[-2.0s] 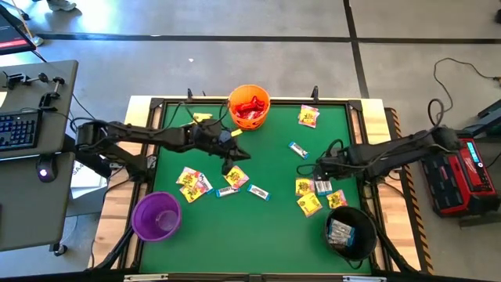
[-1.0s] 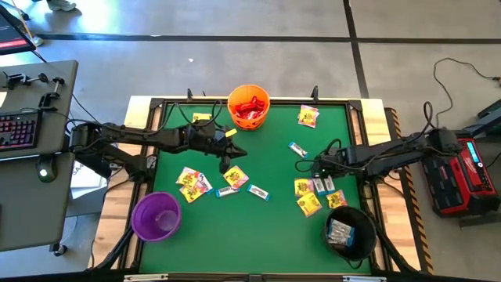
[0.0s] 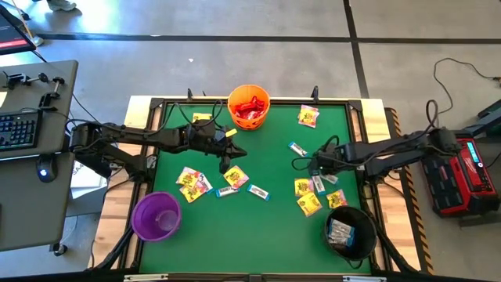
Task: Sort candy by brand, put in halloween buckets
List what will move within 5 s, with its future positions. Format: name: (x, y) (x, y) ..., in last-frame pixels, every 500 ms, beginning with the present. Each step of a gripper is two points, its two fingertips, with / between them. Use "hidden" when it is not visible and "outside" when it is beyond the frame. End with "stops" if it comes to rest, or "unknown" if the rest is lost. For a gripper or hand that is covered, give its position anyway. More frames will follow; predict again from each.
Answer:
blue and white candy bar: (328, 177) (329, 176) (335, 184) (359, 228) (355, 231) (353, 231) (346, 232) stops
robot's left gripper: (247, 154)/(247, 154) (247, 154)/(247, 154) (247, 154)/(247, 154) (247, 154)/(247, 154) (247, 155)/(247, 155) (245, 156)/(245, 156) (240, 166)/(240, 166) (231, 182)/(231, 182) (229, 189)/(229, 189) (232, 189)/(232, 189) (234, 190)/(234, 190)
robot's right gripper: (322, 169)/(322, 169) (319, 159)/(319, 159) (322, 181)/(322, 181) (349, 221)/(349, 221) (344, 225)/(344, 225) (343, 225)/(343, 225) (348, 226)/(354, 219) (329, 201)/(332, 190) (281, 202)/(283, 192) (262, 194)/(266, 185) (262, 194)/(266, 185)

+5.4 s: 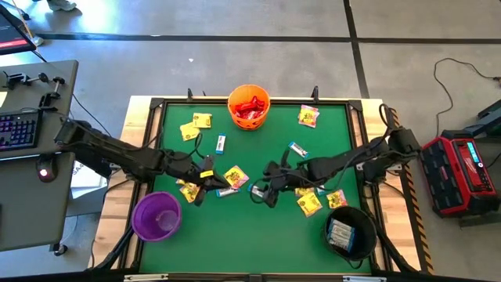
robot's left gripper: (230, 187)/(230, 187) (222, 185)/(222, 185) (219, 184)/(219, 184) stops
robot's right gripper: (258, 188)/(262, 180) (258, 179)/(259, 178) (255, 187)/(260, 179) (267, 200)/(272, 190) (264, 197)/(268, 189) (267, 197)/(267, 195) (267, 196)/(267, 196) (266, 191)/(266, 191) (261, 188)/(270, 183) stops

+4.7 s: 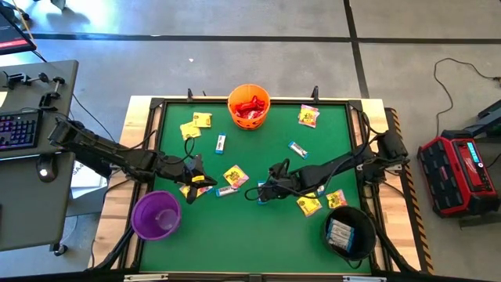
robot's right gripper: (262, 189)/(273, 184) (262, 186)/(273, 182) (258, 189)/(269, 185) (262, 187)/(273, 182) (258, 186)/(270, 183) (259, 190)/(264, 189) stops

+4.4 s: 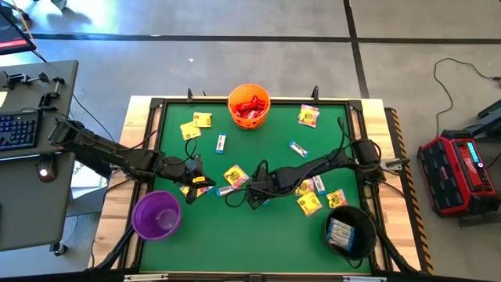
blue and white candy bar: (261, 195) (262, 193) (268, 196) (286, 206) (288, 205) (288, 205) (287, 205) (284, 205) (279, 207) (290, 213) (304, 221)
robot's right gripper: (261, 193)/(264, 191) (263, 192)/(263, 192) (269, 192)/(269, 192) (302, 205)/(302, 205) (289, 203)/(296, 200) (279, 195)/(290, 192) (283, 198)/(290, 196) (282, 195)/(283, 195) (272, 196)/(272, 196) (285, 199)/(285, 199) (300, 207)/(300, 207)

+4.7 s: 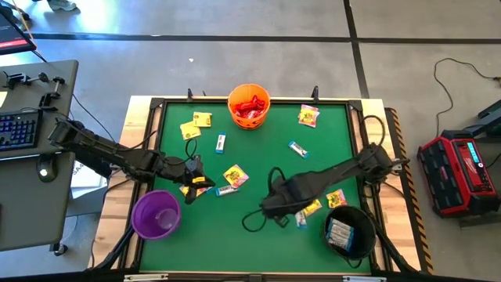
blue and white candy bar: (300, 217) (307, 224) (313, 230) (321, 235) (332, 234) (344, 232) (348, 231) (342, 232) stops
robot's right gripper: (294, 204)/(294, 204) (301, 208)/(301, 208) (308, 218)/(308, 218) (310, 220)/(310, 220) (312, 219)/(312, 219) (342, 215)/(342, 215) (343, 213)/(343, 213) (342, 218)/(342, 218) (346, 226)/(346, 226) (345, 227)/(345, 227) (341, 230)/(347, 225)

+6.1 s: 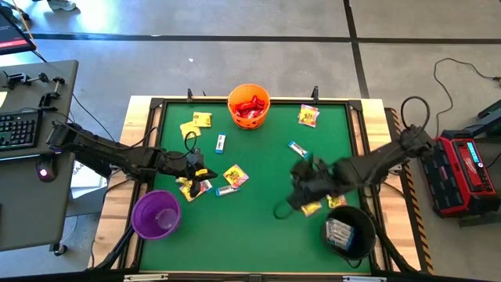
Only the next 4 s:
robot's left gripper: (217, 176)/(217, 176) (218, 164)/(218, 164) (211, 151)/(212, 152) (219, 164)/(222, 170) (220, 179)/(221, 186) (221, 184)/(222, 192) (221, 181)/(222, 190) (218, 185)/(220, 196) (220, 186)/(222, 196)
robot's right gripper: (293, 182)/(293, 182) (269, 161)/(269, 161) (267, 150)/(267, 150) (270, 147)/(270, 147) (271, 147)/(271, 147) (270, 150)/(271, 148) stops

